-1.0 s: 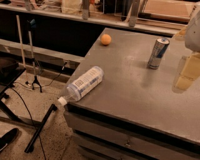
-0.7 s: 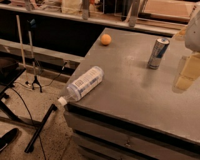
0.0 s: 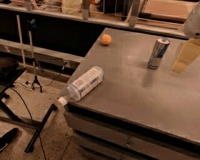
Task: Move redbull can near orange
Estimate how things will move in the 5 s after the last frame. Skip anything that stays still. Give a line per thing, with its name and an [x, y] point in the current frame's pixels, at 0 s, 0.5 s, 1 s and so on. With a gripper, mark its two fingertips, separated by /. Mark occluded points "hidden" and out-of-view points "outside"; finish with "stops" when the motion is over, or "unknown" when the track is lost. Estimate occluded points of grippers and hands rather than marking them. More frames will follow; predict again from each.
Red Bull can: [158, 53] [158, 53] [158, 53] [158, 53] [158, 53] [158, 53] [157, 52] [157, 52] [154, 51] [148, 46] [143, 40]
robot gripper: [175, 73]/[179, 31] [171, 60]/[181, 23] [167, 54]/[182, 21] [159, 55]/[175, 26] [157, 54]/[170, 31] [156, 53]/[166, 36] [156, 51]/[161, 41] [155, 51]/[160, 40] [152, 49]/[158, 39] [147, 44]/[153, 34] [142, 38]/[148, 29]

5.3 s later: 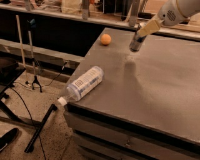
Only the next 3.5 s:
Red Bull can: [139, 37] [131, 35] [125, 34] [121, 34] [118, 36] [118, 36] [111, 52] [104, 51]
robot gripper: [139, 34]/[144, 25] [130, 33]/[136, 24] [124, 33]/[130, 24] [119, 33]/[125, 25] [117, 35]/[122, 27] [116, 35]/[122, 26] [113, 41]/[126, 19] [115, 41]/[128, 20]

